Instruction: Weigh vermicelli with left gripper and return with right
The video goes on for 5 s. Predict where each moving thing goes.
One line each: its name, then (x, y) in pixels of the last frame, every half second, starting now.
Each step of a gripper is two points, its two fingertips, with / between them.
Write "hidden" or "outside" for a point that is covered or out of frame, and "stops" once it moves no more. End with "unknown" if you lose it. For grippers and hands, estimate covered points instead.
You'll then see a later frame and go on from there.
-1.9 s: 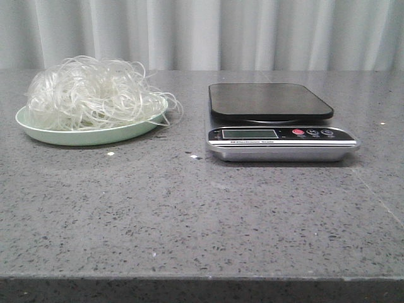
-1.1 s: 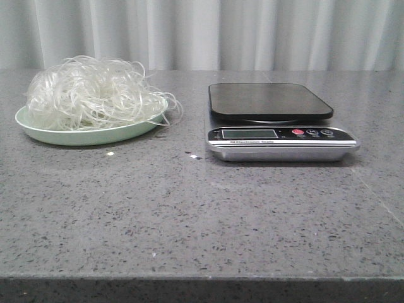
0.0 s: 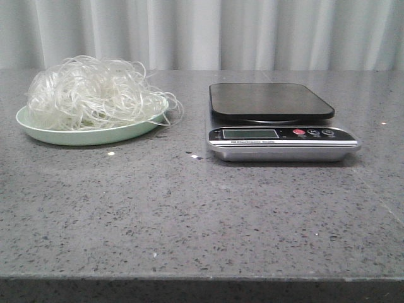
white vermicelli bundle: (95, 95) (95, 95) (95, 95) (96, 96) (100, 92) (105, 83) hidden (261, 58) (265, 68) (262, 73) (258, 75)
left gripper: outside outside (18, 26)/(77, 28) (35, 70)/(81, 77) (50, 85)/(83, 93) (58, 62)/(83, 69) outside (221, 19)/(244, 21) (223, 33)/(249, 36) (216, 35)/(262, 29) outside

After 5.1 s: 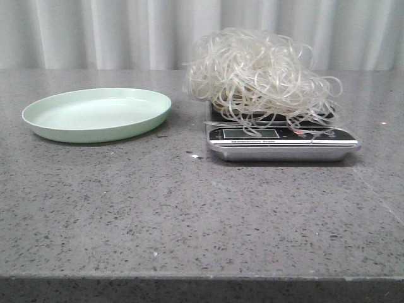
white vermicelli bundle: (258, 76) (258, 76) (258, 76) (258, 76) (258, 76) (258, 76) (258, 76) (258, 76) (258, 80) (258, 76) (258, 34)
right gripper: outside outside outside outside outside outside outside outside (209, 64)/(258, 54) (223, 80)/(254, 68) outside

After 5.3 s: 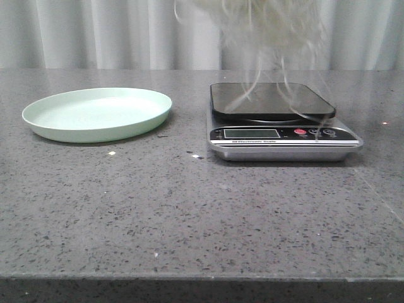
white vermicelli bundle: (259, 9) (166, 23) (88, 57) (88, 79) (82, 89) (79, 93) stops
right gripper: outside outside (77, 27)/(103, 29) (78, 58)/(105, 58) (69, 55)/(110, 59) outside outside outside outside outside outside

